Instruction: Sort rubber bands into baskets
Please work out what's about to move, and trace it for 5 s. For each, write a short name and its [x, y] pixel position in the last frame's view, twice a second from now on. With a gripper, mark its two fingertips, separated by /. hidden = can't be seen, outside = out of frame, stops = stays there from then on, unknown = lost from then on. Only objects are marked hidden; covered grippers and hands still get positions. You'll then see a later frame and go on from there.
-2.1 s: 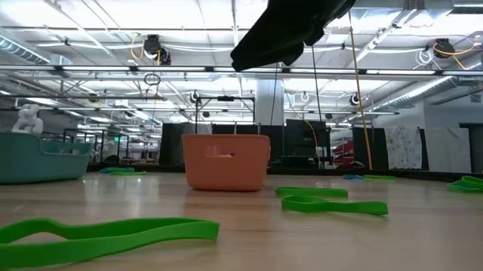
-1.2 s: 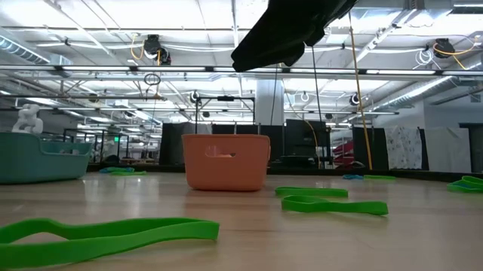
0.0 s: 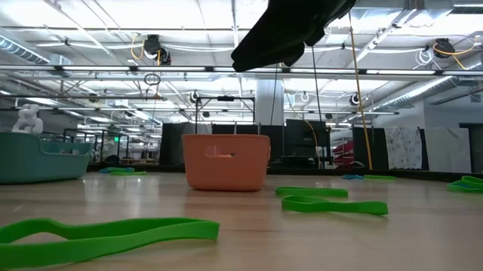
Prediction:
robot's left gripper: outside outside outside outside outside outside outside outside outside [51, 105]/[51, 105] [53, 122]/[53, 122]
robot's right gripper: [235, 61]/[235, 69] [235, 61]/[235, 69] [235, 61]/[235, 69] [235, 61]/[235, 69] [235, 61]/[235, 69] [235, 61]/[235, 69] [235, 61]/[235, 69] [235, 61]/[235, 69] [235, 61]/[235, 69] [237, 63]/[237, 71] [245, 74]/[244, 80]

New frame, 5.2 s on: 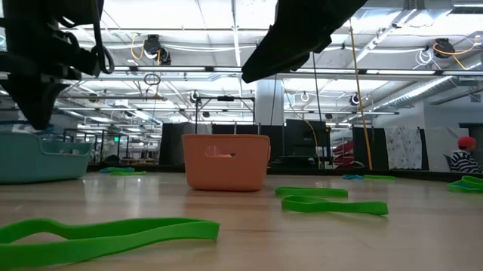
blue rubber band: [352, 177] [352, 177] [352, 177] [352, 177] [352, 177] [352, 177] [352, 177] [350, 168] [311, 124] [273, 81] [234, 38]
robot's left gripper: [41, 129]/[38, 130] [34, 130]/[23, 132] [28, 119]/[13, 117] [130, 94]/[129, 95] [167, 92]/[169, 89] [197, 71]/[197, 66] [200, 59]/[199, 54] [200, 60]/[198, 55] [213, 48]/[206, 43] [225, 44]/[216, 40] [233, 40]/[221, 36]
robot's right gripper: [245, 74]/[244, 80] [245, 74]/[244, 80] [244, 73]/[243, 79] [262, 94]/[259, 95] [351, 131]/[349, 129] [357, 159]/[353, 157] [360, 187]/[356, 186] [349, 164]/[349, 164] [281, 89]/[281, 89] [234, 8]/[234, 8] [224, 11]/[224, 11]

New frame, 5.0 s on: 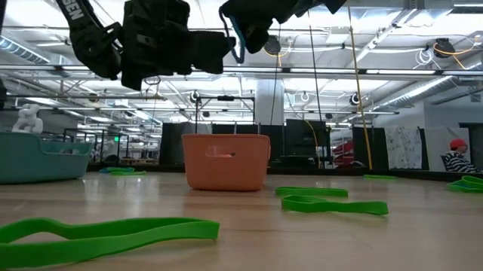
blue rubber band: [234, 38] [234, 42] [217, 70] [136, 94] [44, 132] hidden hidden hidden hidden hidden hidden
robot's left gripper: [233, 40]/[221, 36] [233, 43]/[227, 41] [230, 55]/[229, 55] [150, 93]/[149, 93] [45, 134]/[45, 134] [44, 135]/[44, 134] [86, 106]/[87, 103] [113, 129]/[115, 131] [116, 157]/[120, 158] [118, 160]/[121, 162] [116, 163]/[118, 165]
robot's right gripper: [224, 11]/[224, 11] [225, 13]/[225, 13] [239, 51]/[237, 58] [266, 73]/[260, 82] [263, 71]/[256, 79] [266, 73]/[259, 81] [266, 74]/[259, 81] [263, 71]/[255, 78] [271, 86]/[262, 92] [272, 98]/[264, 103] [272, 99]/[264, 104]

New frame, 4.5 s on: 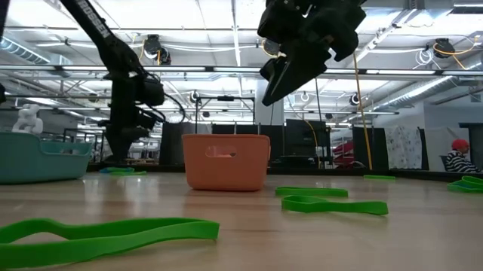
blue rubber band: [112, 170] [112, 170] [112, 170] [112, 170] [112, 170] [112, 170] [118, 152] [117, 133] [89, 116] [46, 127] hidden
robot's left gripper: [118, 160]/[121, 162] [116, 163]/[118, 165] [116, 165]/[118, 167] [117, 168]/[119, 170] [116, 169]/[118, 171] [117, 169]/[118, 170] [123, 164]/[123, 164] [130, 130]/[130, 130] [94, 105]/[94, 105] [30, 128]/[30, 128] [32, 128]/[29, 129]
robot's right gripper: [272, 98]/[264, 103] [272, 99]/[264, 104] [273, 99]/[265, 104] [273, 99]/[265, 104] [271, 97]/[263, 102] [270, 97]/[262, 102] [273, 99]/[266, 104] [271, 98]/[264, 103] [271, 97]/[264, 103] [277, 78]/[269, 89] outside

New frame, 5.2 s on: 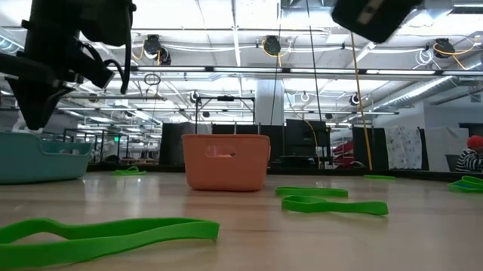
robot's left gripper: [39, 127]/[33, 129] [56, 111]/[43, 114] [134, 66]/[125, 56] [171, 14]/outside [167, 14]/outside [167, 14]/outside [173, 11]/outside [248, 2]/outside outside outside outside
robot's right gripper: outside outside outside outside outside outside outside [370, 11]/[370, 11] outside outside outside/[304, 1]

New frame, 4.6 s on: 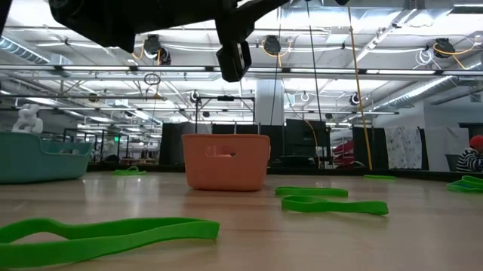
blue rubber band: hidden hidden [140, 78] [61, 99] [42, 121] hidden hidden hidden hidden hidden hidden
blue rubber band: [468, 187] [468, 187] [468, 187] [468, 187] [468, 187] [468, 187] [468, 187] [468, 187] [469, 175] [469, 163] [362, 100]
robot's left gripper: outside outside [184, 73]/[184, 72] [65, 108]/[65, 108] [43, 127]/[43, 128] [45, 127]/[44, 129] [163, 67]/[159, 65] [180, 42]/[175, 38] [180, 40]/[175, 35] outside outside
robot's right gripper: outside outside/[304, 4] [375, 36]/[359, 49] [395, 59]/[376, 68] [412, 85]/[395, 91] [423, 93]/[412, 96] outside outside outside outside [382, 113]/[382, 113]

